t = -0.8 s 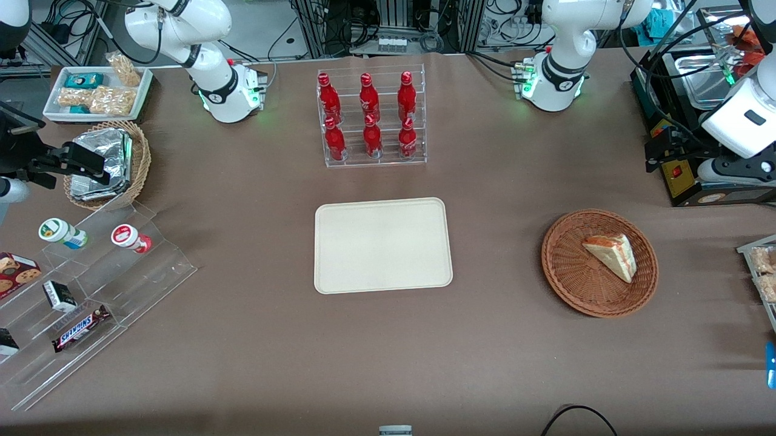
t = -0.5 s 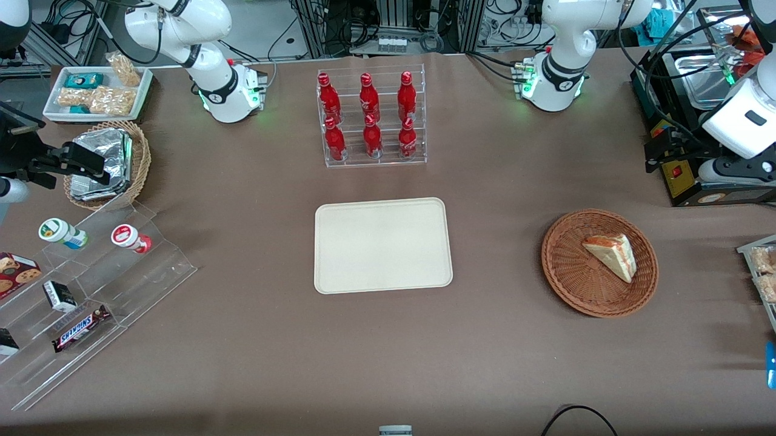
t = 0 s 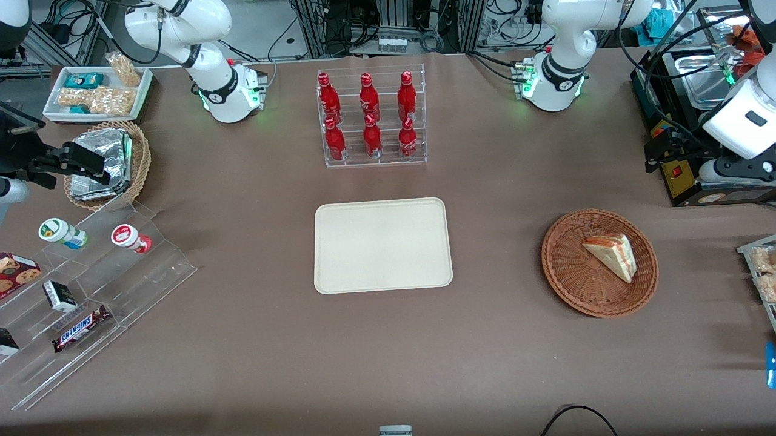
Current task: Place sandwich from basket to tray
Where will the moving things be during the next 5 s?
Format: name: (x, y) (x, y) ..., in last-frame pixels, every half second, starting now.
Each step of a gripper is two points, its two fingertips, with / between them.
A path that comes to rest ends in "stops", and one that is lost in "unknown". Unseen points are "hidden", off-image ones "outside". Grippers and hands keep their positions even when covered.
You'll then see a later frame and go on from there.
triangular sandwich: (612, 256) (612, 256) (612, 256) (612, 256) (612, 256) (612, 255) (598, 253) (533, 253) (434, 249) (385, 244) (377, 242)
gripper: (649, 169)/(703, 171) (647, 170)/(700, 172) (635, 184)/(682, 185) (628, 222)/(667, 220) (624, 249)/(650, 230) (611, 258)/(625, 233) (607, 243)/(612, 237) (534, 236)/(539, 235) (423, 231)/(428, 230) (379, 231)/(383, 230) (366, 234)/(386, 230)

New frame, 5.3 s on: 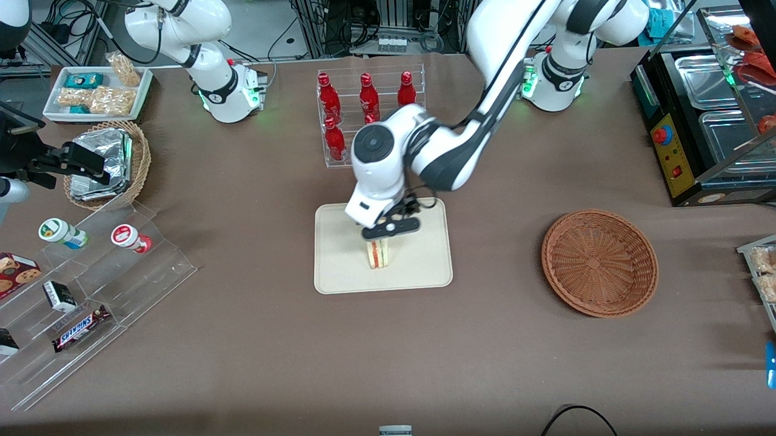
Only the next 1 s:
gripper: (374, 225)/(409, 218) (472, 227)/(509, 218) (569, 188)/(613, 186)

